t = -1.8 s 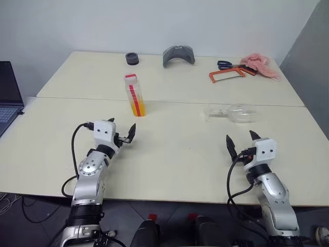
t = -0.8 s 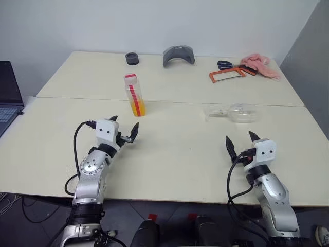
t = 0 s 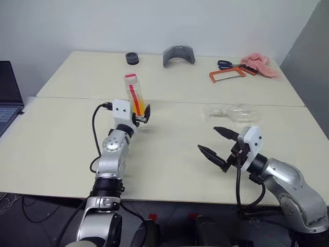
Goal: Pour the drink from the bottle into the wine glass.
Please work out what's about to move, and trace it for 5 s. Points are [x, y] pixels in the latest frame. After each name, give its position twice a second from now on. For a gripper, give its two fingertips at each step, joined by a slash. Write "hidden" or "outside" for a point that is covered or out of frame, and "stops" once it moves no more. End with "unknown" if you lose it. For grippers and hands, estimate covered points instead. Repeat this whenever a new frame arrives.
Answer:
clear juice bottle with red stripe: [135, 96] [135, 96] [135, 96] [135, 96] [135, 96] [136, 95] [178, 112] [196, 123] [198, 129] [199, 133] [196, 133]
white bottle cap with red stripe: [131, 78] [131, 78] [131, 78] [131, 78] [132, 78] [134, 76] [177, 94] [197, 106] [201, 113] [203, 120] [199, 117]
left gripper: [126, 101]/[150, 104] [123, 95]/[147, 97] [122, 90]/[147, 90] [124, 86]/[149, 86] [125, 85]/[147, 85] [126, 84]/[142, 84] [176, 99]/[189, 105] [199, 109]/[208, 119] [204, 117]/[210, 129] [206, 123]/[210, 136] [204, 121]/[208, 134]
right gripper: [197, 145]/[213, 128] [195, 142]/[209, 122] [193, 139]/[206, 119] [192, 138]/[205, 118] [192, 138]/[205, 117] [192, 137]/[205, 117] [197, 134]/[213, 114] [197, 130]/[212, 111] [194, 125]/[205, 110] [192, 125]/[199, 110] [187, 122]/[202, 106]

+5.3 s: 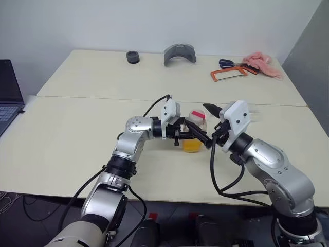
left gripper: [203, 120]/[207, 133] [202, 119]/[206, 132] [200, 117]/[205, 130] [201, 116]/[206, 129] [202, 118]/[207, 131] [201, 120]/[206, 133] [200, 123]/[204, 136] [199, 121]/[203, 135] [198, 120]/[203, 133] stops
right gripper: [184, 119]/[203, 104] [190, 121]/[206, 104] [198, 126]/[210, 106] [197, 127]/[212, 108] [187, 111]/[208, 100] [186, 115]/[198, 105] [186, 128]/[193, 110] [184, 124]/[198, 104] [189, 118]/[206, 100] [193, 121]/[209, 103] [190, 121]/[206, 104]

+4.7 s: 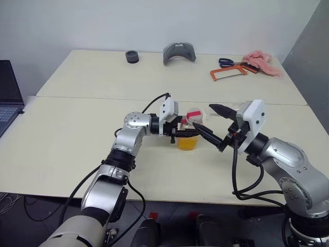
clear juice bottle with red stripe: [190, 131] [190, 131] [190, 131] [191, 131] [191, 131] [191, 132] [190, 132] [186, 130] [179, 124] [145, 107] [122, 97]
white bottle cap with red stripe: [194, 116] [194, 116] [194, 116] [195, 115] [195, 116] [194, 116] [193, 117] [227, 132] [261, 167] hidden hidden
left gripper: [196, 120]/[200, 133] [196, 120]/[200, 133] [196, 120]/[201, 133] [197, 120]/[201, 133] [197, 121]/[201, 133] [197, 121]/[201, 134] [197, 121]/[201, 134] [193, 119]/[198, 131] [186, 111]/[192, 121] [142, 94]/[154, 100] [112, 88]/[131, 91]
right gripper: [192, 122]/[209, 105] [188, 121]/[204, 104] [186, 120]/[202, 104] [186, 118]/[202, 102] [184, 119]/[200, 103] [181, 120]/[197, 105] [182, 119]/[193, 107] [219, 130]/[229, 124] [246, 163]/[266, 159] [195, 143]/[212, 128] [161, 131]/[175, 111]

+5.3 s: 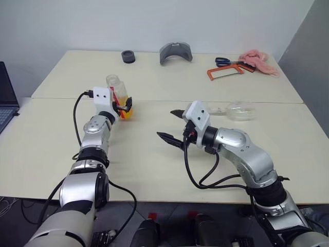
clear juice bottle with red stripe: [119, 98] [119, 98] [120, 98] [120, 98] [117, 98] [117, 98] [117, 98] [115, 99] stops
clear wine glass: [232, 111] [232, 111] [232, 111] [231, 111] [229, 110] [228, 109] [222, 105] [207, 101] [195, 100] [188, 100] [185, 100]
left gripper: [107, 94]/[131, 97] [107, 111]/[130, 115] [129, 120]/[145, 131] [150, 125]/[159, 143] [155, 124]/[163, 144] [156, 124]/[164, 144] [157, 124]/[164, 144] [154, 122]/[162, 141] [147, 116]/[158, 133] [142, 107]/[155, 123] [140, 99]/[155, 117]
right gripper: [157, 132]/[170, 112] [168, 148]/[181, 130] [190, 129]/[204, 125] [209, 107]/[223, 116] [217, 103]/[225, 115] [216, 99]/[222, 112] [211, 107]/[216, 110] [198, 110]/[203, 110] [186, 112]/[194, 109] [172, 117]/[187, 110] [166, 121]/[184, 111]

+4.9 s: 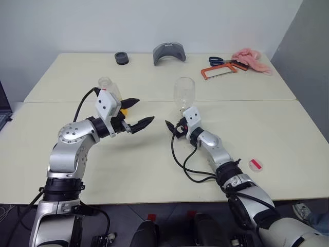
clear juice bottle with red stripe: [113, 99] [113, 99] [117, 98] [120, 98] [123, 97] [123, 97] [123, 97] [124, 97] [142, 87] [168, 70] [176, 64]
white bottle cap with red stripe: [256, 165] [256, 165] hidden hidden hidden hidden hidden hidden hidden [264, 170] [264, 170]
clear wine glass: [185, 100] [185, 100] [186, 100] [190, 101] [193, 101] stops
left gripper: [140, 100]/[155, 117] [141, 98]/[156, 115] [130, 122]/[145, 135] [115, 113]/[133, 123] [104, 102]/[124, 111] [108, 96]/[128, 103] [112, 90]/[133, 96] [115, 87]/[131, 92] [136, 78]/[151, 84] [166, 65]/[176, 67] [178, 61]/[181, 52]
right gripper: [165, 120]/[184, 111] [170, 125]/[186, 115] [186, 149]/[198, 131] [180, 142]/[194, 124] [176, 136]/[192, 117] [173, 135]/[188, 115] [171, 134]/[185, 113] [170, 133]/[185, 111] [183, 124]/[200, 104] [202, 113]/[222, 96] [206, 111]/[227, 96]

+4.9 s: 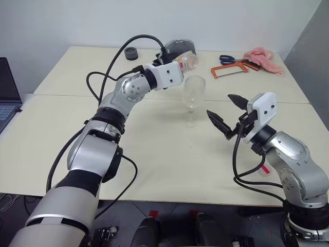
clear juice bottle with red stripe: [176, 65] [174, 60] [173, 58] [173, 55] [174, 54] [174, 54] [174, 54] [174, 55] [174, 55] [172, 58] [158, 69]
left gripper: [178, 62]/[181, 52] [180, 60]/[183, 50] [180, 58]/[183, 49] [180, 56]/[183, 46] [180, 56]/[184, 46] [181, 56]/[184, 46] [181, 56]/[184, 46] [181, 56]/[185, 47] [181, 56]/[186, 46] [177, 57]/[180, 47] [155, 63]/[166, 63]
right gripper: [207, 110]/[228, 95] [205, 115]/[225, 99] [202, 116]/[222, 100] [201, 117]/[221, 100] [201, 117]/[221, 100] [201, 117]/[221, 100] [201, 117]/[221, 100] [201, 117]/[221, 100] [201, 117]/[221, 100] [200, 117]/[220, 100] [188, 125]/[206, 105]

